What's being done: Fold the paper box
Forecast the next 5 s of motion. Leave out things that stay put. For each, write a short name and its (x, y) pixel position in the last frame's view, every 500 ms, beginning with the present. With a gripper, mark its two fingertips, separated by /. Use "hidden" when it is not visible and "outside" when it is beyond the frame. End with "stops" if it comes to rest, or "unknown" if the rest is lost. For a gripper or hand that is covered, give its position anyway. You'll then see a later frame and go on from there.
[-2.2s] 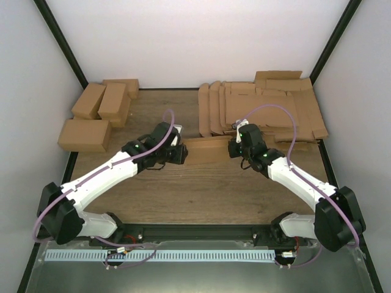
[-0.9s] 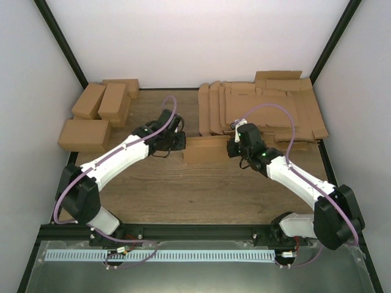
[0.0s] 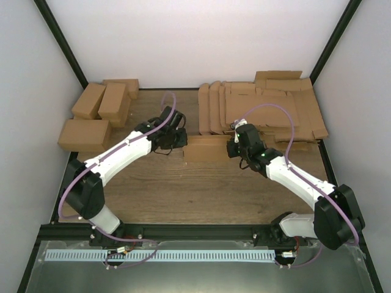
robot's right gripper: (232, 140)/(232, 140) (231, 139)/(231, 139) (228, 140)/(228, 140) (224, 142)/(230, 141) (227, 141)/(242, 143) (227, 132)/(236, 135) (224, 138)/(233, 142) (224, 140)/(232, 144) (223, 133)/(234, 137) (224, 134)/(232, 138) (225, 135)/(230, 138)

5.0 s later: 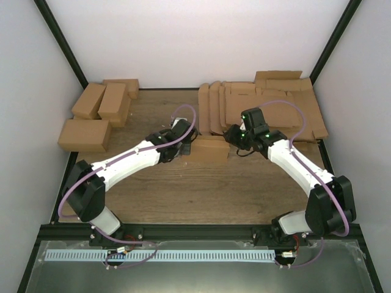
robot's left gripper: (180, 142)/(181, 142) (181, 142)/(181, 142) (181, 142)/(181, 142) (181, 142)/(181, 142) (182, 142)/(182, 142) (182, 143)/(183, 143) (183, 142)/(185, 143) (171, 137)/(192, 135) (177, 133)/(192, 128) (182, 135)/(190, 131) (183, 135)/(189, 132)
robot's right gripper: (225, 135)/(230, 138) (228, 133)/(238, 135) (231, 140)/(236, 140) (230, 143)/(233, 143) (232, 141)/(232, 141) (232, 141)/(232, 141) (232, 141)/(233, 141) (232, 140)/(232, 140) (232, 140)/(232, 140) (231, 140)/(232, 140) (229, 143)/(235, 143)

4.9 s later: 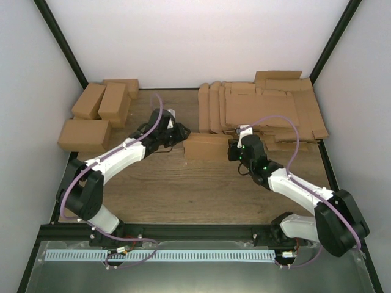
robot's left gripper: (183, 135)/(189, 132) (183, 135)/(189, 132) (182, 136)/(188, 133) (182, 136)/(188, 133) (182, 136)/(188, 134) (180, 138)/(189, 135) (182, 139)/(189, 136) (183, 141)/(190, 138) (178, 142)/(190, 138) (191, 133)/(192, 132) (191, 141)/(191, 141)
robot's right gripper: (229, 141)/(234, 141) (227, 146)/(242, 145) (226, 133)/(240, 137) (225, 125)/(238, 130) (224, 126)/(232, 129) (227, 128)/(232, 130) (226, 129)/(234, 131) stops

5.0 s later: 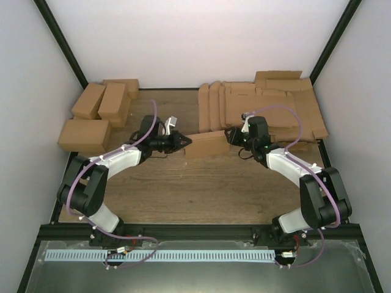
brown cardboard box: (206, 145) (206, 145) (207, 145) (207, 145) (208, 146) (209, 147) (212, 163) (213, 170) (212, 170) (211, 167) (210, 164)
robot's left gripper: (191, 141)/(191, 141) (187, 128)/(187, 128) (189, 137)/(189, 137) (189, 136)/(189, 136) (189, 136)/(189, 136) (191, 140)/(192, 140) (173, 149)/(188, 145) (179, 181)/(194, 176) (181, 178)/(196, 173) (179, 180)/(191, 172) (188, 173)/(195, 167)
robot's right gripper: (225, 132)/(232, 133) (225, 133)/(232, 134) (225, 132)/(232, 134) (222, 124)/(222, 124) (222, 133)/(222, 133) (225, 138)/(225, 138) (234, 149)/(242, 152) (234, 163)/(242, 166) (233, 164)/(236, 165) stops

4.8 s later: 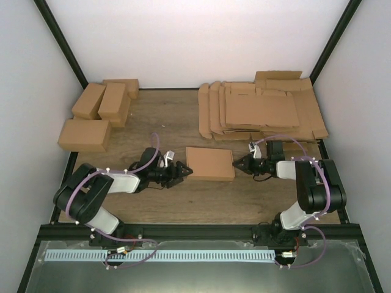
brown cardboard box: (210, 164) (211, 163) (196, 142) (199, 140) (201, 141) (201, 128) (198, 123) (197, 122) (196, 123) (198, 123) (154, 114)
robot's left gripper: (184, 178)/(193, 171) (191, 169)/(194, 167) (176, 152)/(179, 149) (177, 151)/(179, 149) (175, 151)/(179, 146) (184, 153)/(191, 146) (196, 152)/(201, 143) (203, 145)/(206, 139) (197, 142)/(201, 135) (203, 140)/(205, 136) (163, 129)/(165, 125)
robot's right gripper: (234, 164)/(234, 164) (234, 164)/(236, 165) (230, 151)/(237, 155) (227, 140)/(229, 142) (224, 140)/(225, 143) (224, 130)/(226, 134) (223, 124)/(224, 128) (223, 125)/(224, 128) (222, 126)/(223, 130) (222, 127)/(223, 131) (227, 127)/(231, 134)

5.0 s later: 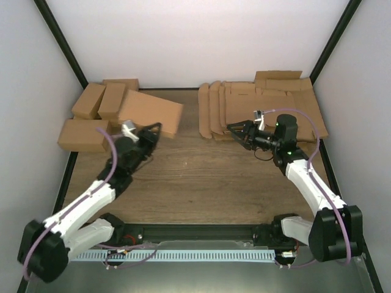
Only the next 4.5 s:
brown cardboard box: (150, 114) (87, 129) (80, 129) (74, 128) (77, 126) (82, 130) stops
robot's left gripper: (159, 128)/(160, 124) (98, 139)/(99, 134) (79, 138)/(80, 133) (81, 137)/(81, 132) (83, 136)/(83, 124) (76, 159)/(78, 137) (120, 140)/(133, 126) (145, 141)/(163, 142) (117, 140)/(138, 136) (114, 144)/(136, 140)
robot's right gripper: (228, 127)/(232, 134) (230, 130)/(234, 136) (229, 134)/(234, 140) (229, 137)/(234, 143) (229, 137)/(234, 143) (229, 136)/(234, 142) (235, 139)/(246, 142) (248, 147)/(267, 144) (253, 142)/(275, 144) (256, 142)/(277, 146)

